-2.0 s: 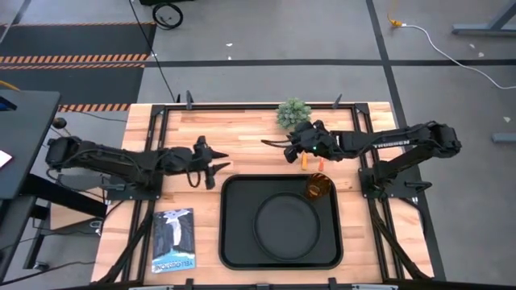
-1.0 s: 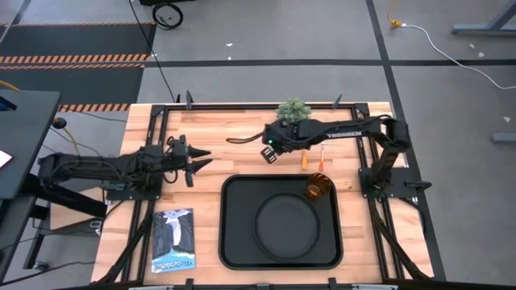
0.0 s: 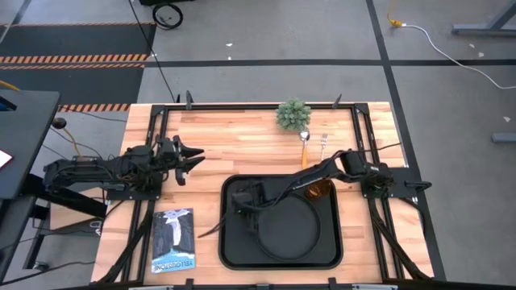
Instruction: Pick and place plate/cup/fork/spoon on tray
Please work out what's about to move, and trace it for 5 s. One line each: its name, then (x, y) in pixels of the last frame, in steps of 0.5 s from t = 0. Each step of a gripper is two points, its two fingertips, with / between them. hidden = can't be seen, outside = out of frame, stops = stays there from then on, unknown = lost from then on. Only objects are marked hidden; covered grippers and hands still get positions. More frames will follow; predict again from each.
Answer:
black round plate: (287, 226) (296, 229) (302, 231) stops
robot's left gripper: (204, 151)/(205, 157) (204, 152)/(205, 157) (204, 152)/(205, 157) (204, 153)/(205, 159) (205, 154)/(205, 160) (205, 154)/(205, 160) (205, 155)/(206, 161) (199, 157)/(199, 163) (196, 158)/(196, 165) stops
robot's right gripper: (245, 214)/(246, 210) (259, 224)/(259, 220) (264, 225)/(265, 221) (275, 180)/(277, 176) (301, 163)/(302, 161) (318, 151)/(323, 148) (319, 149)/(327, 147) (320, 151)/(328, 149) (321, 150)/(328, 149) (319, 149)/(324, 148) (320, 149)/(321, 149)

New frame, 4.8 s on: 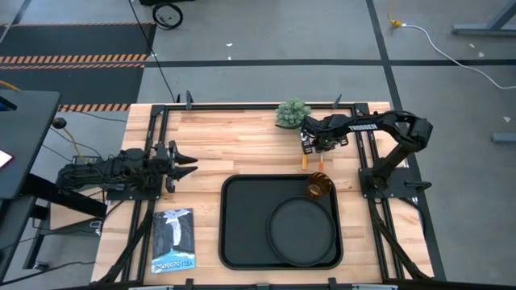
fork with orange handle: (322, 152) (318, 151) (314, 149) (301, 152) (272, 162) (251, 174) (249, 190) (256, 200) (253, 211) (251, 221) (255, 224)
robot's right gripper: (320, 150)/(322, 149) (320, 149)/(321, 149) (317, 151)/(318, 151) (296, 141)/(297, 141) (266, 154)/(267, 154) (244, 169)/(245, 168) (247, 184)/(248, 183) (255, 192)/(256, 192) (250, 201)/(251, 200) (249, 217)/(250, 216) (256, 219)/(257, 218)

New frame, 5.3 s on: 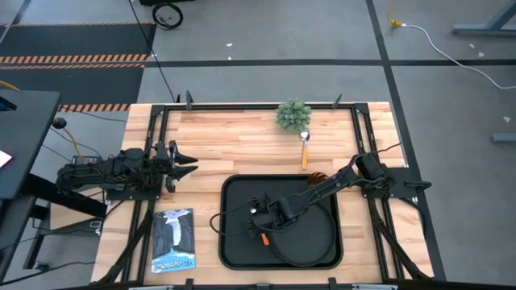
fork with orange handle: (259, 226) (263, 232) (264, 233) (265, 234) (266, 235) (266, 234) (266, 232) stops
robot's right gripper: (257, 220)/(258, 220) (261, 227)/(262, 226) (262, 229)/(263, 228) (263, 230)/(264, 230) (265, 230)/(266, 230) (257, 228)/(258, 228) (267, 229)/(268, 229) (268, 230)/(269, 229) (265, 225)/(267, 225) (264, 225)/(267, 224) (260, 222)/(264, 221)

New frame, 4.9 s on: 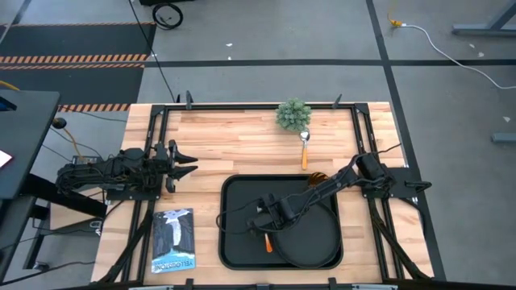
robot's right gripper: (263, 224)/(267, 223) (262, 195)/(264, 193) (280, 162)/(281, 161) (297, 149)/(297, 148) (314, 138)/(315, 137) (323, 136)/(327, 135) (321, 137)/(326, 135) (303, 148)/(310, 145) (299, 150)/(306, 147) (300, 151)/(307, 150) (301, 152)/(304, 151)

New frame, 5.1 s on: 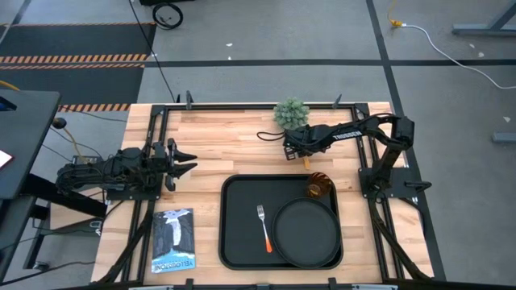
spoon with yellow handle: (305, 150) (311, 149) (318, 139) (295, 128) (256, 162) (249, 183) (247, 196) (249, 204) (252, 212) (247, 218) (239, 224)
robot's right gripper: (302, 152)/(304, 151) (308, 149)/(311, 148) (315, 137)/(318, 136) (277, 135)/(280, 134) (253, 163)/(256, 162) (244, 187)/(247, 186) (244, 202)/(247, 201) (247, 212)/(250, 211) (248, 214)/(252, 213) (249, 221)/(252, 220) (237, 225)/(240, 224)

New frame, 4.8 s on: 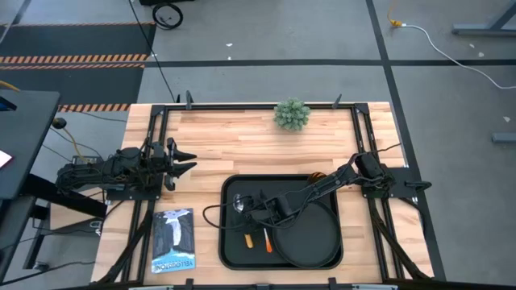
spoon with yellow handle: (244, 222) (245, 223) (252, 223) (253, 224) (252, 225) (252, 227) (252, 229) stops
robot's right gripper: (242, 223)/(245, 222) (243, 226)/(246, 225) (249, 224)/(252, 223) (253, 226)/(256, 225) (254, 228)/(257, 228) (250, 228)/(253, 228) (250, 230)/(254, 230) (248, 231)/(254, 231) (250, 217)/(255, 215) (260, 172)/(262, 171) (281, 153)/(281, 153)

